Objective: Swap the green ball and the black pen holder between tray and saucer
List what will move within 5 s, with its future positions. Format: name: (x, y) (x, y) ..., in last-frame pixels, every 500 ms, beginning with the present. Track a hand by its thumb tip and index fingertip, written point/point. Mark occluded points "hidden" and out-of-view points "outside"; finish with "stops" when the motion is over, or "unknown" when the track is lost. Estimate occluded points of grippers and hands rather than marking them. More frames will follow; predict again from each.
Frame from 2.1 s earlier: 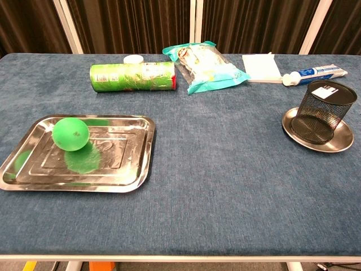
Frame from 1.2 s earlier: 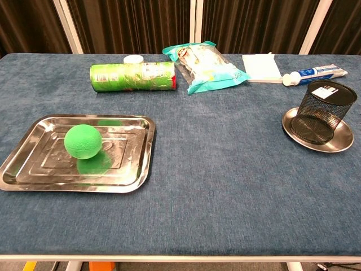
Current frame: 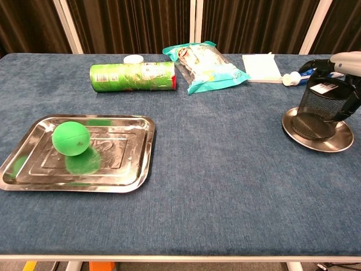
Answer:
green ball: (71, 138) (79, 135) (83, 134) (78, 139) (74, 135) (74, 134) (81, 136) (84, 135) (83, 135) (130, 140) (197, 150)
black mesh pen holder: (323, 108) (300, 77) (238, 83) (207, 98) stops
left robot hand: outside outside outside outside outside (17, 131)/(40, 79) (55, 153)/(84, 102) (77, 160)/(104, 120) (87, 150)/(103, 130) (134, 158)/(152, 137) (199, 171)/(221, 151)
right robot hand: (324, 120)/(300, 72) (303, 88)/(281, 45) (241, 93)/(220, 52) (213, 105)/(190, 56) (232, 89)/(208, 25) outside outside outside outside outside outside

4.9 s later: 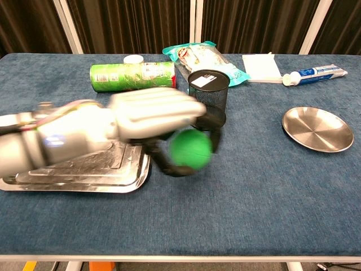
green ball: (191, 150) (221, 151) (224, 152) (225, 149) stops
black mesh pen holder: (208, 99) (208, 99) (208, 99) (208, 99) (208, 99) (208, 99) (208, 99) (203, 93) (152, 89) (82, 107) (70, 124)
left robot hand: (193, 171)/(215, 150) (223, 171)/(243, 155) (227, 171)/(249, 152) (229, 170)/(257, 144) (233, 144)/(265, 111) (213, 93)/(243, 55) (213, 100)/(246, 59) (205, 105)/(231, 75) (154, 104)/(174, 77) (85, 125)/(106, 94) (74, 142)/(98, 103)

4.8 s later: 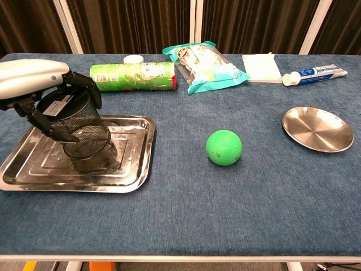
green ball: (224, 148) (224, 148) (224, 148) (224, 148) (224, 148) (224, 148) (229, 146) (283, 123) (339, 110) (339, 122) (312, 112)
black mesh pen holder: (75, 122) (61, 127) (57, 134) (55, 137) stops
left robot hand: (78, 140)/(99, 108) (64, 146)/(97, 93) (45, 139)/(79, 70) outside outside outside outside outside outside outside outside
right robot hand: outside outside (310, 78)/(293, 0) (285, 114)/(246, 41) (259, 150)/(210, 86) (242, 171)/(199, 121) (241, 168)/(211, 136) (286, 143)/(265, 113) (340, 129)/(322, 97) (344, 140)/(327, 109) (360, 133)/(344, 82)

